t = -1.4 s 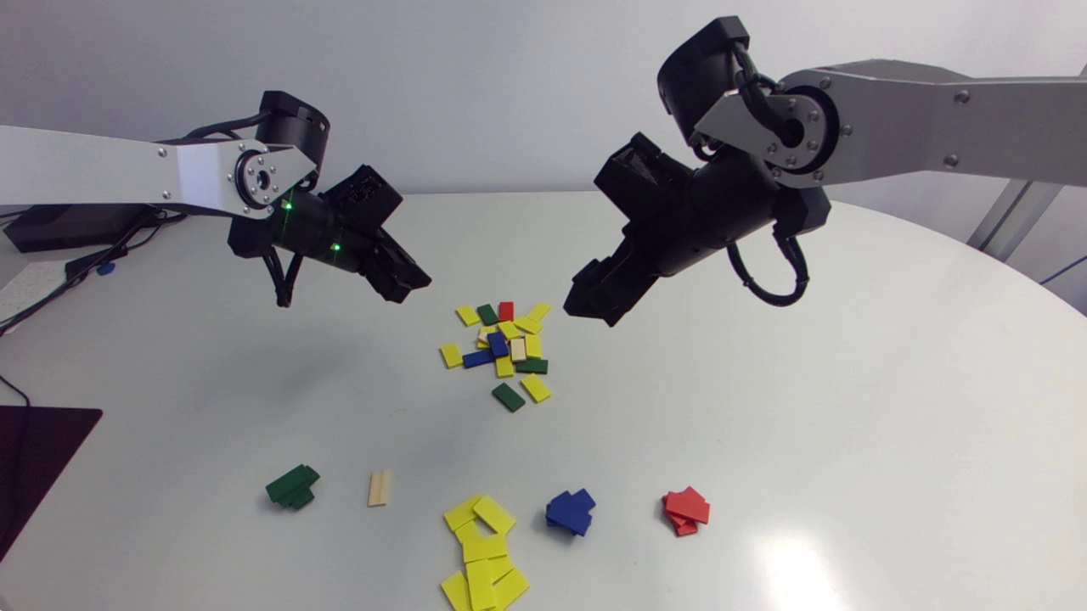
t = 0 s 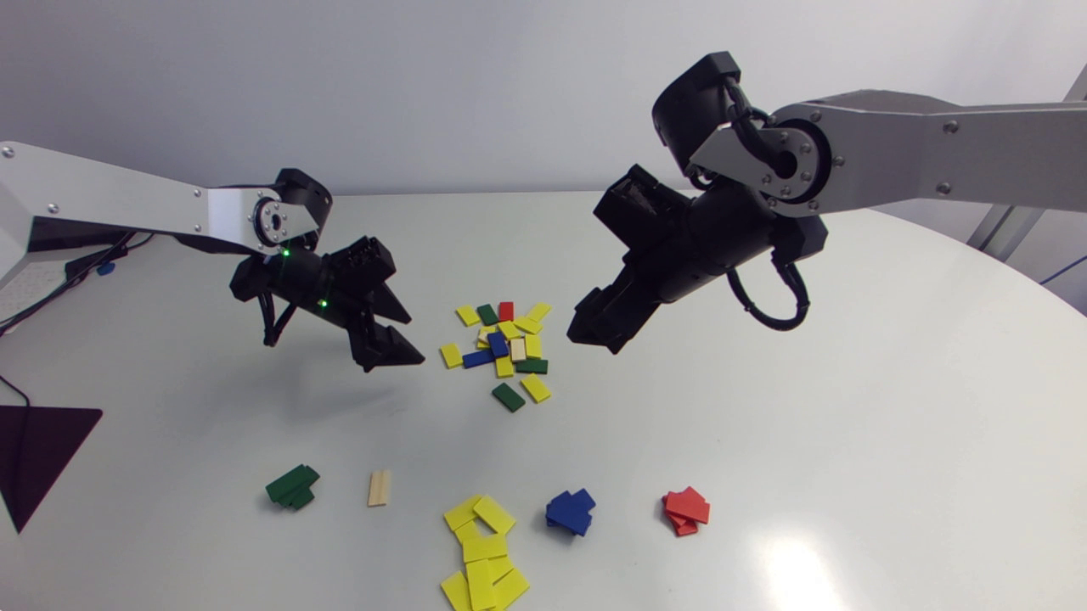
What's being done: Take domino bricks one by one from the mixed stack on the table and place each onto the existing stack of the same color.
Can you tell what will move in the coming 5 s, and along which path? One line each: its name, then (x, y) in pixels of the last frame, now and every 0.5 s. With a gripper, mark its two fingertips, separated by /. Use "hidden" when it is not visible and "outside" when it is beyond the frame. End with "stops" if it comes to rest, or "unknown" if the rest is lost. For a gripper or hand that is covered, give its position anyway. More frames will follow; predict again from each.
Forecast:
yellow domino brick: (452, 355) (452, 355) (452, 355) (452, 355) (452, 355) (452, 355) (451, 356) (445, 358) (433, 359) (447, 480) (482, 535)
robot's left gripper: (410, 325)/(423, 369) (425, 338)/(433, 379) (440, 341)/(447, 381) (448, 345)/(453, 385) (455, 339)/(461, 382) (454, 338)/(460, 383) (450, 345)/(455, 379) (444, 355)/(447, 376) (432, 349)/(434, 376) (449, 472)/(443, 513) (488, 524)/(481, 567)
robot's right gripper: (567, 346)/(610, 302) (569, 350)/(612, 306) (568, 351)/(611, 306) (567, 352)/(610, 307) (569, 358)/(611, 313) (569, 358)/(611, 313) (570, 363)/(613, 318) (571, 365)/(613, 320) (577, 375)/(620, 328) (586, 383)/(628, 334) (599, 391)/(641, 341)

